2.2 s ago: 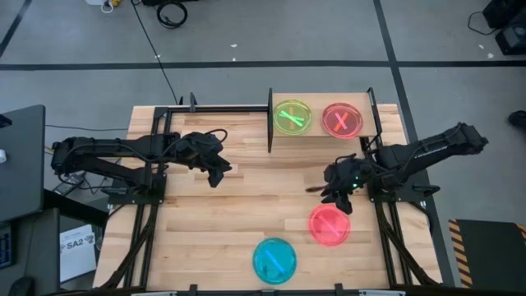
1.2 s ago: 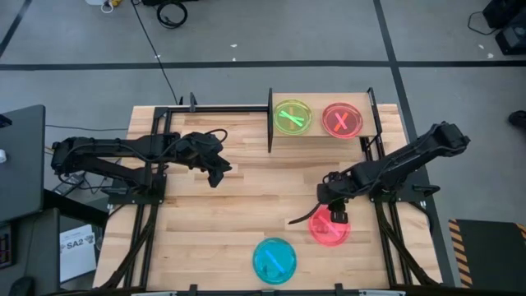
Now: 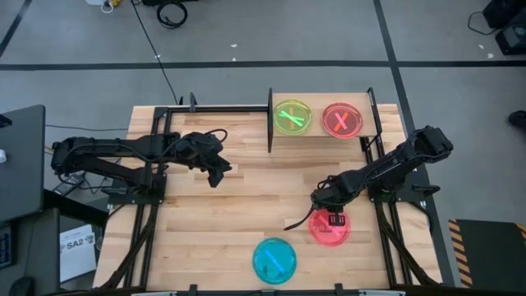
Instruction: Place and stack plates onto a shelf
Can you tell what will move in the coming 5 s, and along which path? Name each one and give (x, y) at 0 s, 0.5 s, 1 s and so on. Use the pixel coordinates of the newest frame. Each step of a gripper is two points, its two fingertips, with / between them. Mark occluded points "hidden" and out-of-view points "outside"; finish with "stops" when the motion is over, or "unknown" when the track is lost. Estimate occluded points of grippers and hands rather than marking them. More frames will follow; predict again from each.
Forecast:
pink translucent plate: (330, 225) (330, 225) (332, 227) (333, 220) (331, 203) (327, 180) (330, 157) (334, 140) (336, 127) (339, 114) (341, 115)
robot's right gripper: (331, 209)/(331, 206) (331, 207)/(331, 207) (333, 208)/(333, 208) (335, 201)/(335, 201) (331, 186)/(331, 186) (330, 161)/(330, 161) (336, 139)/(336, 139) (352, 120)/(352, 120) (357, 109)/(357, 109) (354, 102)/(354, 102) (356, 103)/(356, 103)

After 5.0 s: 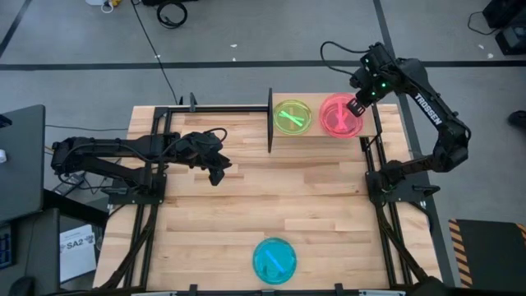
robot's left gripper: (230, 161)/(232, 164) (230, 161)/(232, 164) (230, 161)/(232, 164) (230, 161)/(232, 164) (230, 161)/(232, 164) (231, 168)/(233, 171) (244, 198)/(245, 202) (249, 215)/(250, 219) (252, 218)/(253, 222) (251, 229)/(253, 233) (255, 246)/(257, 250)
robot's right gripper: (356, 103)/(356, 103) (356, 101)/(356, 101) (356, 102)/(357, 101) (355, 103)/(358, 100) (354, 103)/(359, 99) (353, 104)/(358, 99) (353, 104)/(358, 99) (351, 105)/(356, 101) (346, 109)/(352, 105) (332, 130)/(337, 126) (318, 165)/(321, 159)

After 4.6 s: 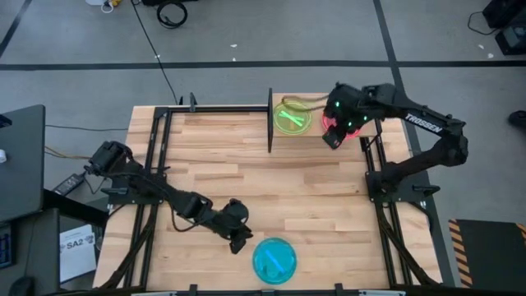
robot's left gripper: (251, 232)/(253, 235) (256, 247)/(257, 251) (255, 247)/(257, 251) (256, 250)/(258, 254) (254, 252)/(256, 254) (251, 253)/(254, 255) (255, 254)/(258, 257) (257, 255)/(257, 255) (257, 255)/(257, 255) (262, 247)/(262, 247) (264, 236)/(264, 236)
robot's right gripper: (329, 137)/(333, 133) (315, 170)/(318, 163) (309, 193)/(309, 185) (299, 215)/(300, 207) (290, 230)/(290, 221) (289, 232)/(289, 223) (288, 232)/(288, 223) (288, 232)/(288, 224) (286, 232)/(287, 223) (281, 225)/(282, 216) (282, 227)/(283, 219)

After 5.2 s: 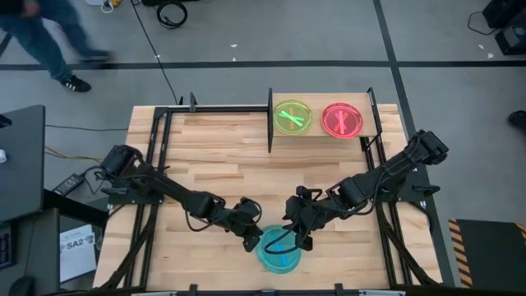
blue translucent plate: (278, 249) (279, 247) (279, 247) (279, 247) (279, 248) (280, 250) (281, 250) (283, 252) (283, 253) (280, 249) (276, 232)
robot's left gripper: (263, 233)/(263, 233) (263, 231)/(263, 231) (263, 231)/(263, 231) (263, 231)/(263, 231) (263, 231)/(263, 231) (263, 233)/(263, 233) (262, 233)/(264, 236) (262, 235)/(262, 238) (252, 227)/(252, 231) (215, 213)/(215, 218) (218, 225)/(217, 230)
robot's right gripper: (283, 228)/(284, 220) (286, 234)/(287, 226) (291, 234)/(293, 227) (293, 238)/(295, 232) (294, 238)/(295, 235) (295, 237)/(295, 236) (295, 236)/(295, 236) (295, 237)/(295, 236) (295, 236)/(295, 236) (293, 232)/(293, 232) (287, 218)/(288, 218)

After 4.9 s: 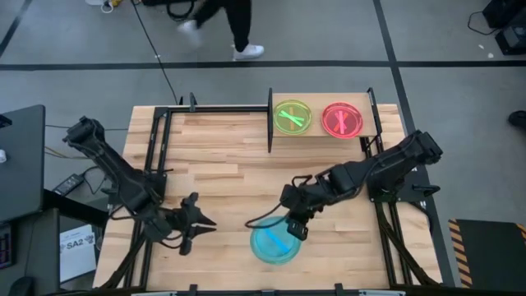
blue translucent plate: (275, 240) (280, 201) (290, 159) (298, 121) (300, 105) (296, 110) (293, 112) stops
robot's left gripper: (216, 224)/(216, 229) (220, 217)/(220, 221) (222, 210)/(222, 214) stops
robot's right gripper: (288, 223)/(288, 223) (293, 186)/(294, 186) (304, 142)/(304, 141) (315, 110)/(315, 109) (316, 96)/(316, 96) (311, 103)/(311, 103) (309, 104)/(309, 104) (308, 104)/(309, 104) stops

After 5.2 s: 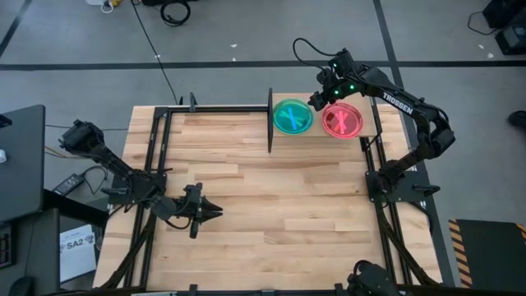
robot's left gripper: (223, 210)/(223, 214) (232, 200)/(231, 204) (227, 185)/(226, 190) (201, 168)/(201, 172) (195, 167)/(195, 171) (195, 166)/(195, 171) (195, 166)/(195, 170) (195, 166)/(195, 170) (203, 170)/(203, 174) (205, 173)/(205, 177) (205, 174)/(205, 178)
robot's right gripper: (307, 104)/(312, 101) (301, 113)/(305, 110) (294, 127)/(295, 125) (303, 127)/(303, 127) (318, 132)/(318, 132) (318, 150)/(318, 150) (327, 156)/(327, 156) (333, 157)/(333, 157) (332, 159)/(332, 158) (330, 161)/(330, 160) (326, 163)/(326, 163)

